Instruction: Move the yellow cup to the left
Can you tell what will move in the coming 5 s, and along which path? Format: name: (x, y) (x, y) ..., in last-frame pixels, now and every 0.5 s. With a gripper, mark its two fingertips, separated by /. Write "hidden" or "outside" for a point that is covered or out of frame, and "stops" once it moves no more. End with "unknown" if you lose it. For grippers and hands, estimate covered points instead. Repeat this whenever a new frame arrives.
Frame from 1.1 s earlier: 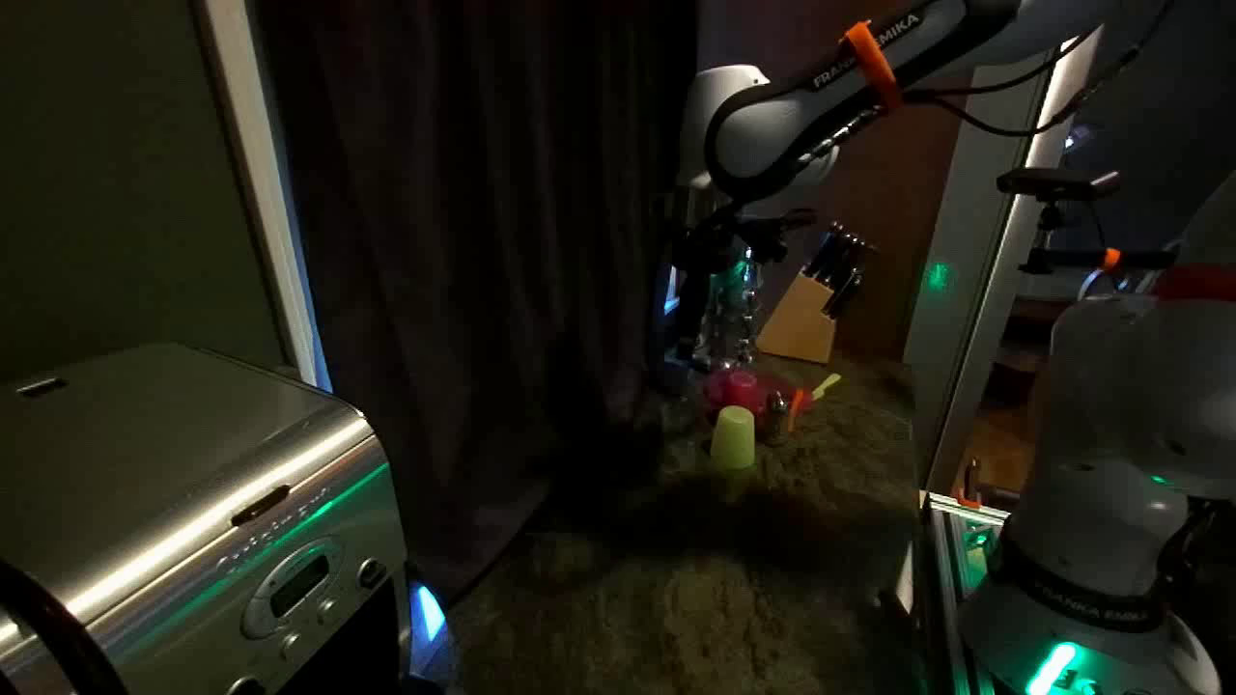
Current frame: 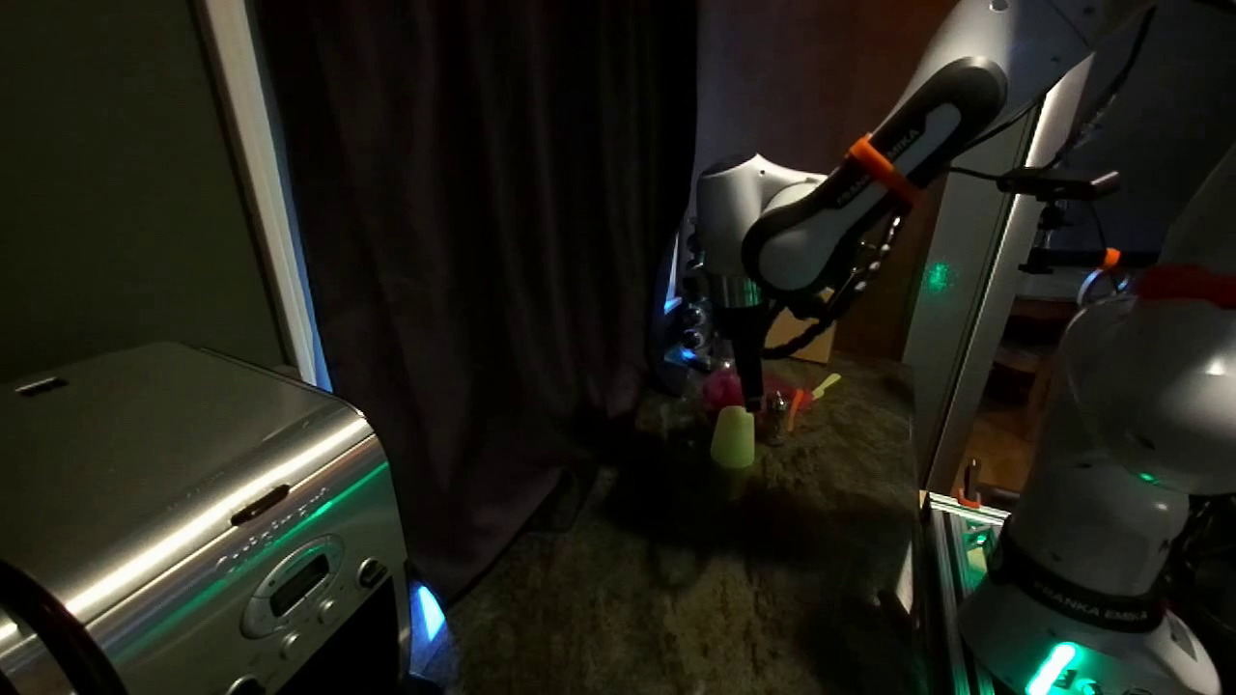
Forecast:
yellow cup: (734, 438) (734, 438) (734, 438) (734, 438) (733, 438) (730, 436) (714, 435) (667, 430) (639, 455) (622, 494) (654, 573)
gripper: (744, 374)/(752, 407) (739, 377)/(749, 412) (736, 385)/(741, 419) (733, 401)/(734, 430) (734, 410)/(733, 437) (731, 415)/(730, 435) (718, 408)/(719, 429) (662, 391)/(671, 416) (613, 433)/(640, 461) (600, 473)/(643, 496) (626, 529)/(678, 547)

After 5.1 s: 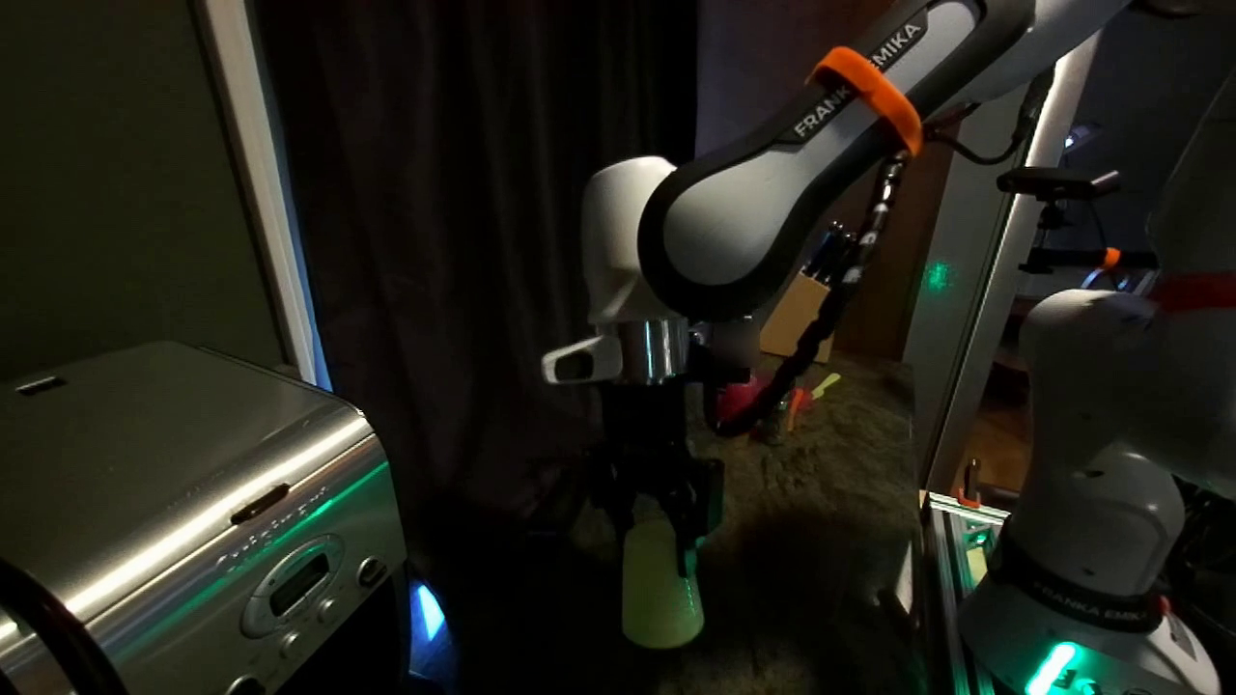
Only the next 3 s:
yellow cup: (661, 585) (648, 686) (639, 693) (631, 693) stops
gripper: (631, 551)/(685, 568) (628, 691)/outside outside (600, 660)/outside (588, 624)/(644, 689) (585, 600)/(646, 664) (691, 516)/(747, 581)

